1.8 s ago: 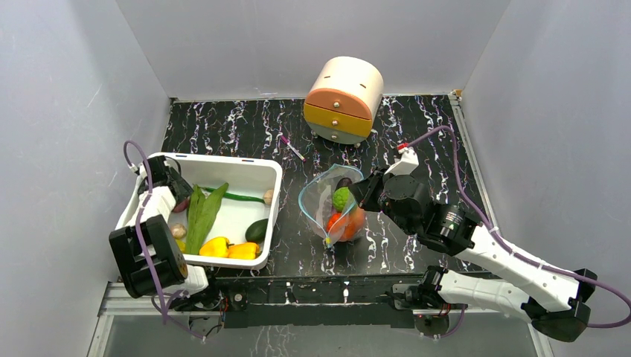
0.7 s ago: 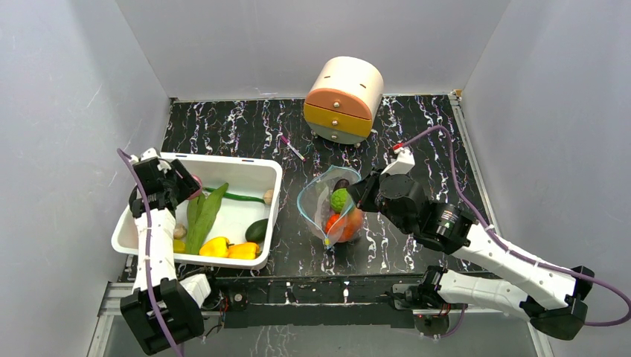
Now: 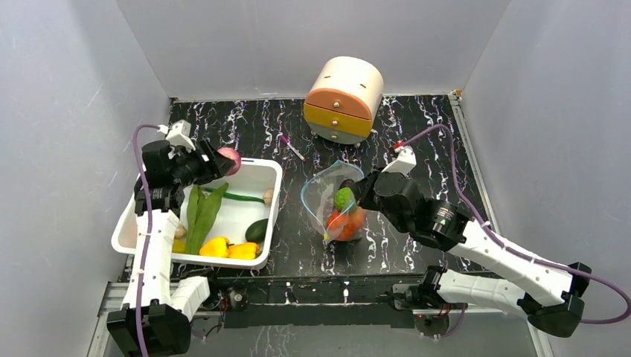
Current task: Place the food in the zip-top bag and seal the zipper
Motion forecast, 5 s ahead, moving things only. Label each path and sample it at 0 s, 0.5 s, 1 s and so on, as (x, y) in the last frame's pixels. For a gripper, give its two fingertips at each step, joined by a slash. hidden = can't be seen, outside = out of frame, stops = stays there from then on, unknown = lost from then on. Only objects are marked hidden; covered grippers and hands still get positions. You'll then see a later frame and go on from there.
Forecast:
clear zip-top bag with blue zipper: (334, 202) (332, 203) (330, 202) (333, 200) (335, 199) (333, 198) (336, 198) (346, 198) (356, 198) (354, 198) (350, 197)
red onion: (227, 162) (259, 160) (294, 169) (328, 190) (325, 195) (323, 199) (332, 201) (342, 201) (352, 201) (349, 202) (345, 203)
bumpy light green fruit: (344, 198) (342, 199) (340, 200) (344, 199) (344, 198) (342, 195) (347, 189) (357, 189) (366, 189) (363, 189) (357, 189)
small orange fruit: (338, 224) (338, 226) (335, 226) (333, 222) (333, 222) (333, 222) (348, 220) (358, 220) (369, 221) (366, 220) (361, 219)
orange-pink peach: (353, 220) (352, 220) (349, 219) (351, 216) (353, 216) (352, 217) (360, 214) (370, 213) (381, 213) (378, 212) (373, 210)
dark purple fruit: (347, 186) (345, 187) (344, 187) hidden hidden hidden (351, 178) (361, 178) (371, 178) (366, 178) (358, 177)
robot's left gripper: (220, 165)/(233, 162) (255, 159)/(264, 160) (294, 167)/(300, 172) (321, 189)/(331, 195) (315, 180)/(331, 189) (294, 166)/(319, 174) (242, 177)/(273, 172) (247, 195)/(266, 183) (228, 216)/(239, 201) (237, 219)/(249, 204) (243, 233)/(258, 214)
robot's right gripper: (353, 185)/(353, 185) (350, 186)/(350, 186) (344, 185)/(344, 185) (344, 181)/(344, 181) (344, 182)/(344, 182) (347, 180)/(347, 180) (354, 181)/(354, 181) (363, 180)/(363, 180) (376, 178)/(376, 178) (369, 178)/(369, 178) (370, 178)/(370, 178)

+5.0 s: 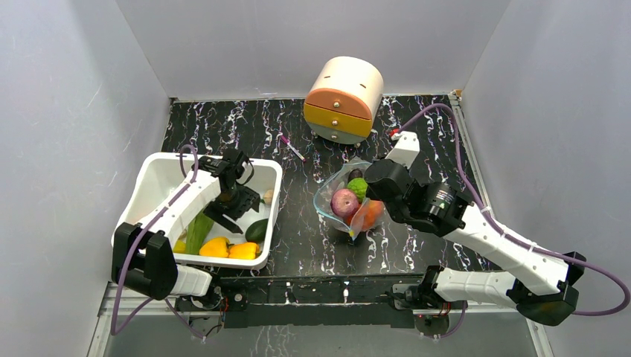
red onion: (345, 203) (345, 205) (345, 206) (344, 205) (343, 204) (342, 202) (344, 203) (344, 203) (345, 205) (345, 208) (335, 211)
dark green avocado: (257, 231) (258, 230) (259, 230) (258, 229) (256, 229) (253, 228) (259, 221) (260, 222) (258, 218) (255, 209) (255, 182)
robot's left gripper: (242, 231)/(256, 213) (248, 235)/(263, 215) (250, 238)/(267, 219) (251, 231)/(267, 215) (251, 219)/(262, 209) (246, 214)/(256, 206) (240, 215)/(254, 203) (251, 225)/(262, 211) (255, 229)/(269, 213) (255, 224)/(264, 214) (249, 202)/(258, 192)

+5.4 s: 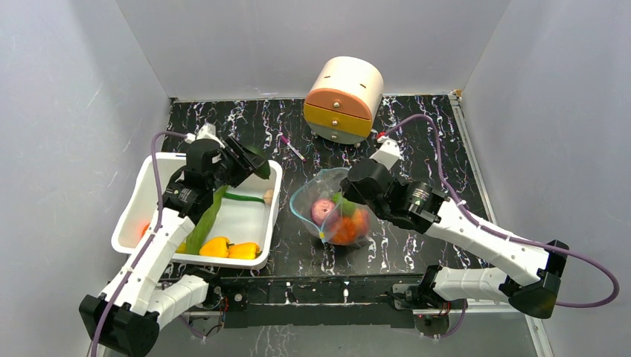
clear zip-top bag with blue zipper: (331, 206) (322, 203) (322, 203) (318, 198) (316, 196) (315, 198) (322, 203) (330, 207) (333, 210) stops
red onion: (324, 213) (315, 211) (314, 213) (306, 207) (301, 204) (302, 203) (312, 207) (322, 212) (325, 215) stops
dark green avocado: (257, 163) (291, 164) (309, 172) (309, 180) (309, 196) (312, 208) (322, 213) (333, 218) (337, 222) stops
bumpy light green fruit: (344, 203) (325, 195) (324, 194) (324, 191) (322, 190) (323, 191) (332, 195) (340, 198) (343, 201) stops
small orange fruit: (341, 231) (334, 222) (334, 222) (326, 220) (321, 218) (321, 220) (333, 225) (343, 230) (346, 233) stops
orange-pink peach: (357, 222) (342, 212) (342, 211) (338, 208) (335, 208) (336, 211) (346, 216) (354, 220) stops
robot's left gripper: (255, 167)/(264, 159) (292, 166)/(300, 164) (307, 169)/(313, 169) (308, 187)/(315, 189) (304, 185)/(316, 188) (291, 175)/(312, 179) (258, 168)/(287, 168) (231, 186)/(256, 179) (241, 193)/(257, 186) (256, 194)/(268, 188) (263, 192)/(273, 187)
robot's right gripper: (343, 182)/(343, 182) (336, 178)/(336, 178) (332, 179)/(332, 179) (330, 171)/(330, 171) (324, 176)/(324, 176) (327, 177)/(327, 177) (340, 183)/(340, 183) (352, 188)/(352, 188) (352, 190)/(352, 190) stops

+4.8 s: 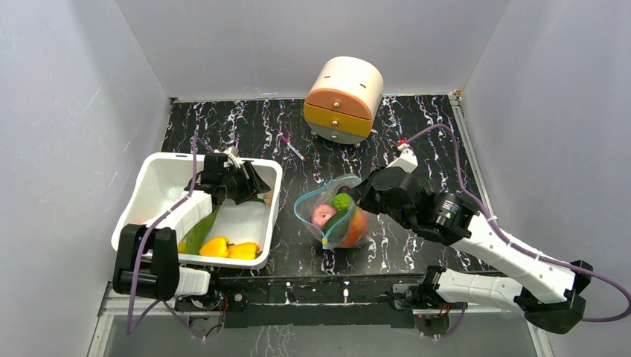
garlic bulb: (268, 196) (268, 196) (268, 196) (268, 196) (268, 196) (268, 196) (268, 196) (267, 195) (261, 194) (257, 194) (262, 184)
robot's left gripper: (258, 194)/(269, 189) (263, 192)/(274, 187) (258, 196)/(270, 190) (256, 204)/(264, 197) (261, 203)/(269, 194) (266, 203)/(274, 195) (267, 198)/(275, 191) (266, 200)/(270, 196) (258, 200)/(262, 197) (251, 191)/(256, 189) (262, 189)/(266, 187)

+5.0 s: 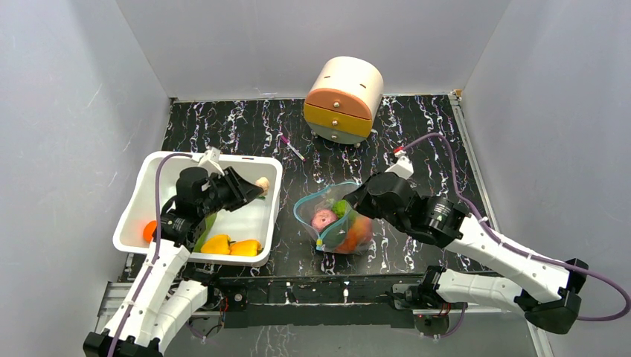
clear zip-top bag with blue zipper: (334, 218) (329, 215) (324, 209) (335, 209) (327, 204) (334, 209) (336, 211) (339, 211) (341, 208) (338, 199) (335, 192)
red onion: (324, 222) (319, 220) (308, 214) (316, 217) (318, 219) (321, 223) (324, 224) (326, 221) (325, 213) (324, 202) (324, 195)
dark green avocado: (335, 233) (328, 230) (319, 226) (326, 225) (334, 224) (340, 227) (342, 230) (342, 231) (337, 227) (336, 218) (335, 212)
garlic bulb: (261, 184) (277, 181) (306, 197) (324, 207) (330, 209) (332, 212) (333, 208) (333, 205) hidden hidden hidden
bumpy light green fruit: (342, 210) (336, 208) (328, 202) (335, 202) (322, 194) (330, 199) (336, 201) (340, 201) (338, 199) (340, 189) (341, 182)
small orange fruit: (346, 241) (340, 238) (333, 230) (342, 232) hidden hidden hidden hidden hidden hidden hidden
orange-pink peach: (360, 229) (356, 227) (345, 220) (356, 218) (344, 211) (352, 215) (356, 218) (357, 220) (356, 222) (357, 213) (358, 206)
robot's left gripper: (258, 191)/(262, 189) (273, 185)/(276, 186) (304, 201)/(306, 203) (321, 212)/(324, 214) (324, 212)/(326, 214) (328, 219)/(331, 221) (330, 220)/(331, 223) (327, 206)/(331, 208) (326, 202)/(338, 208) (312, 200)/(323, 209) (312, 218)/(322, 227)
robot's right gripper: (348, 197)/(348, 197) (338, 193)/(338, 193) (334, 189)/(334, 189) (332, 188)/(332, 188) (338, 184)/(338, 184) (343, 187)/(343, 187) (349, 186)/(349, 186) (350, 194)/(350, 194) (345, 192)/(345, 192) (351, 181)/(351, 181) (352, 172)/(352, 172)

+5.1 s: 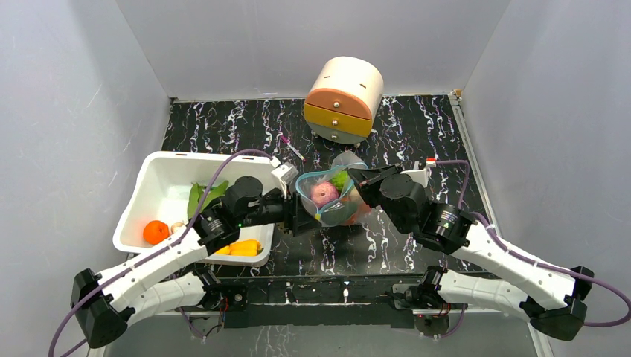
clear zip-top bag with blue zipper: (335, 191) (339, 190) (332, 210) (334, 218) (331, 225) (331, 228) (329, 227) (327, 228) (325, 228) (325, 233) (324, 235)
red onion: (324, 194) (328, 192) (319, 213) hidden hidden hidden (328, 223) (328, 220) (327, 220) (327, 225) (327, 226)
dark green avocado: (335, 211) (336, 211) (333, 225) (332, 225) (333, 229) (336, 234) hidden hidden hidden hidden hidden
garlic bulb: hidden hidden (350, 217) hidden hidden hidden (338, 240) stops
bumpy light green fruit: (341, 181) (346, 180) (342, 202) (343, 208) hidden hidden hidden (347, 228) (345, 230) (346, 235) (346, 237)
small orange fruit: hidden hidden (337, 240) (322, 241) (320, 245) (317, 246) (314, 235) stops
orange-pink peach: (358, 205) (362, 204) (352, 233) (335, 249) (332, 257) (327, 258) (321, 253) (317, 253) stops
robot's left gripper: (315, 219)/(321, 224) (322, 220)/(322, 220) (318, 230)/(318, 230) (326, 218)/(326, 218) (327, 220)/(327, 220) (325, 222)/(325, 222) (311, 197)/(317, 214) (328, 201)/(330, 209) (330, 208)/(330, 208) (330, 211)/(330, 211) (329, 214)/(329, 214)
robot's right gripper: (351, 171)/(351, 171) (355, 173)/(355, 173) (362, 190)/(368, 192) (342, 213)/(347, 197) (330, 222)/(330, 203) (331, 218)/(331, 217) (338, 208)/(338, 208) (336, 207)/(336, 207) (338, 209)/(340, 202) (329, 211)/(331, 199) (328, 209)/(329, 205)

